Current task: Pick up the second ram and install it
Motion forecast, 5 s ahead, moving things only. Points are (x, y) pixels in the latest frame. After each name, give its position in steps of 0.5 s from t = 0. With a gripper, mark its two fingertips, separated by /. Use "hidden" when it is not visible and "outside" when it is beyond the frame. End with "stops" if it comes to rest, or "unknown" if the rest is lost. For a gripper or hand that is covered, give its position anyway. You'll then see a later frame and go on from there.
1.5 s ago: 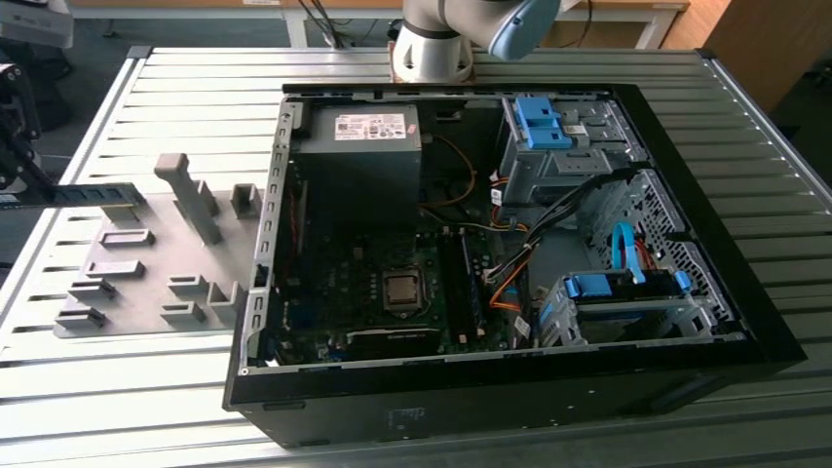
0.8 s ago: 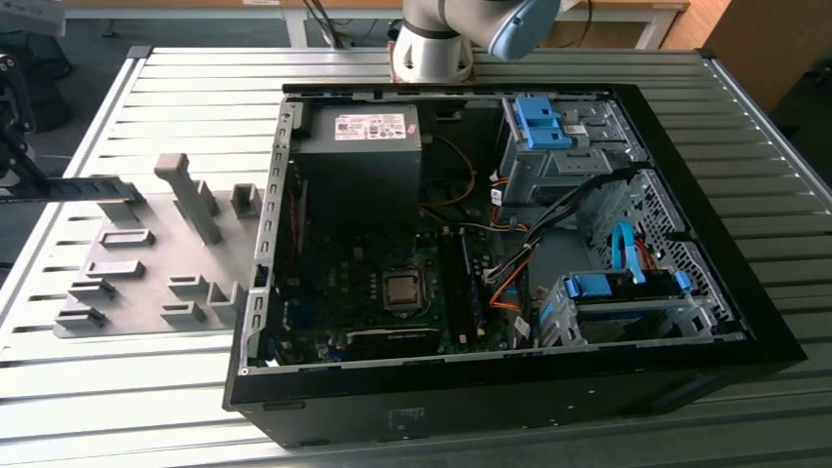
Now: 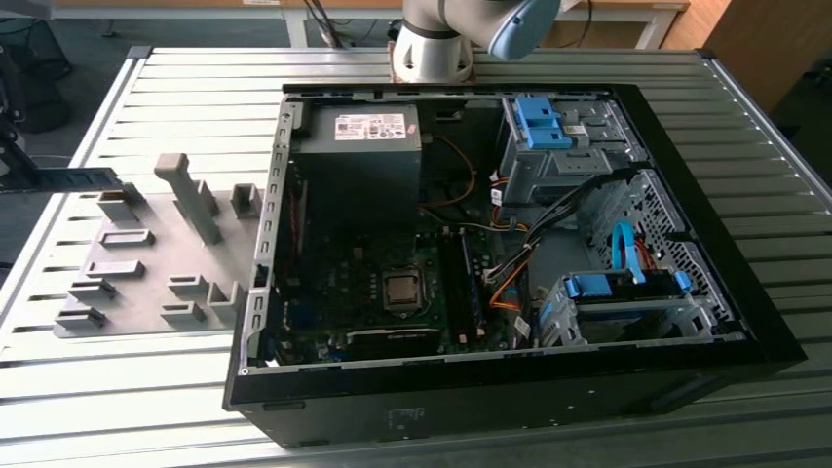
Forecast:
blue RAM stick: (27, 181) (23, 176) (18, 171) (17, 168) (21, 168) (25, 168) (29, 168) (34, 168) (40, 168) (46, 168) (51, 167)
gripper: (34, 195)/(32, 199) (28, 190)/(26, 193) (22, 184)/(20, 188) (21, 183)/(19, 187) (22, 183)/(20, 187) (27, 183)/(25, 186) (32, 183)/(30, 186) (38, 182)/(36, 186) (44, 182)/(42, 186) (50, 182)/(48, 186) (56, 182)/(54, 185)

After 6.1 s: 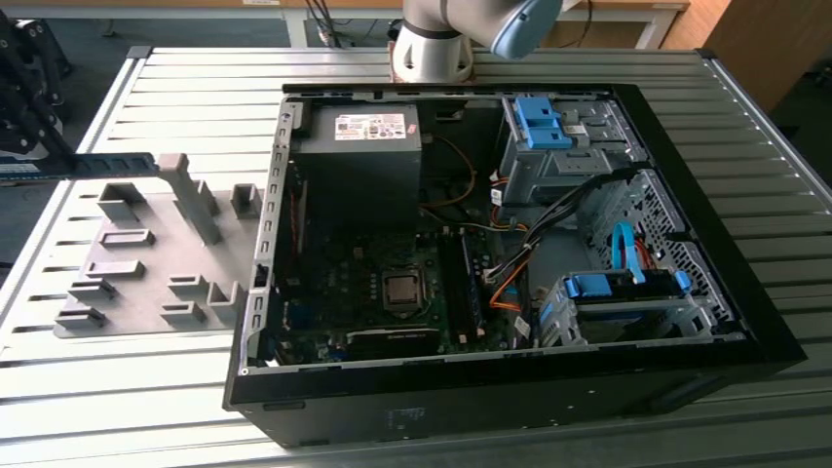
blue RAM stick: (64, 166) (70, 166) (76, 166) (81, 166) (87, 166) (92, 166) (99, 165) (105, 165) (111, 165) (116, 165) (122, 165)
gripper: (69, 181)/(67, 185) (74, 181)/(72, 185) (80, 181)/(78, 184) (85, 180)/(83, 184) (91, 180)/(89, 184) (96, 180)/(94, 184) (101, 180)/(99, 183) (106, 179)/(104, 183) (111, 179)/(110, 183) (117, 179)/(115, 183) (122, 179)/(120, 182)

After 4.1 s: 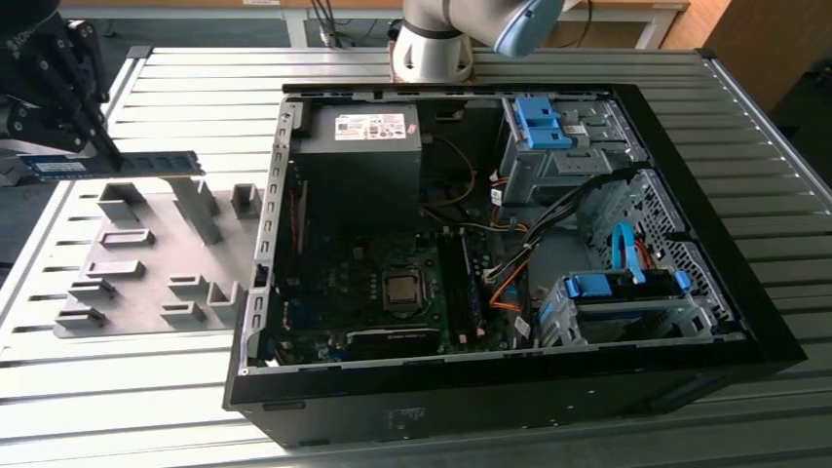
blue RAM stick: (112, 165) (117, 165) (123, 165) (129, 165) (136, 165) (145, 164) (153, 164) (163, 163) (173, 163) (182, 162) (191, 162)
gripper: (112, 179)/(111, 183) (118, 179)/(116, 183) (123, 179)/(122, 182) (129, 178)/(127, 182) (134, 178)/(132, 182) (142, 178)/(140, 182) (153, 177)/(151, 181) (162, 177)/(161, 181) (172, 177)/(171, 180) (181, 176)/(180, 180) (190, 176)/(189, 179)

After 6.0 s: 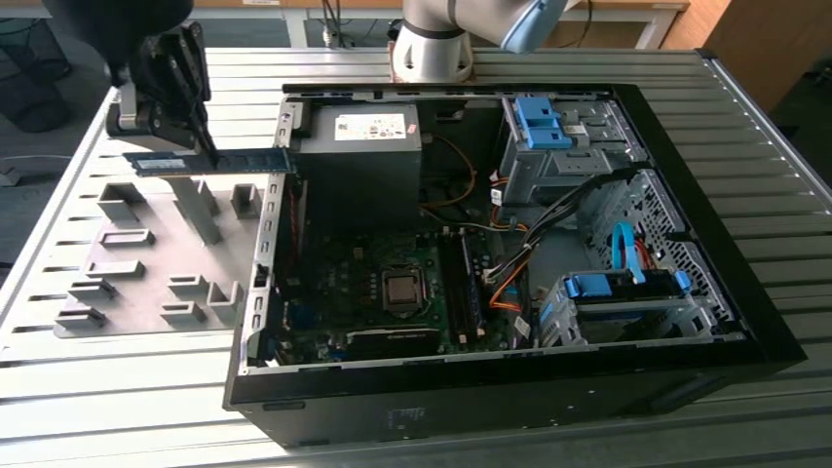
blue RAM stick: (209, 162) (218, 162) (228, 161) (237, 161) (247, 161) (260, 161) (276, 161) (293, 160) (311, 159) (330, 158) (350, 158)
gripper: (207, 175)/(206, 179) (216, 175)/(215, 178) (225, 174)/(224, 178) (234, 174)/(233, 178) (243, 174)/(242, 177) (255, 173)/(255, 177) (272, 172)/(271, 176) (289, 172)/(289, 175) (306, 171)/(306, 174) (324, 170)/(324, 174) (341, 169)/(341, 173)

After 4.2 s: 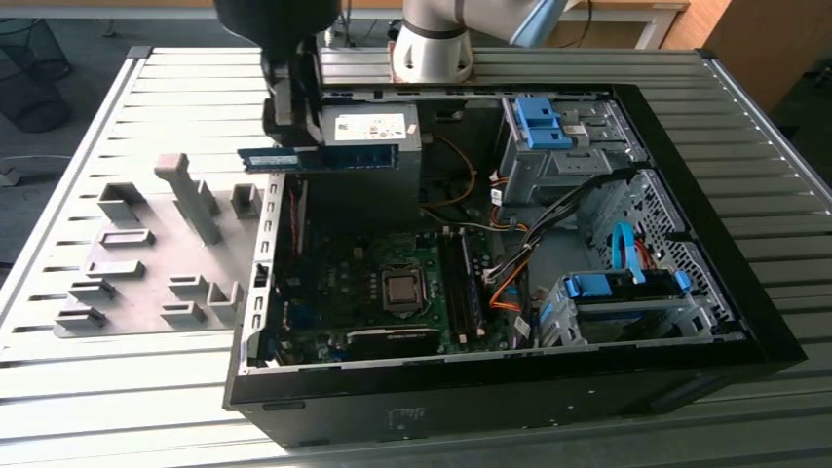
blue RAM stick: (318, 159) (338, 158) (358, 158) (377, 158) (398, 157) (422, 157) (446, 156) (452, 156) stops
gripper: (314, 171)/(313, 174) (331, 170)/(331, 173) (349, 169)/(349, 172) (369, 168)/(369, 172) (391, 168)/(391, 171) (416, 167)/(416, 170) (440, 166)/(440, 170) stops

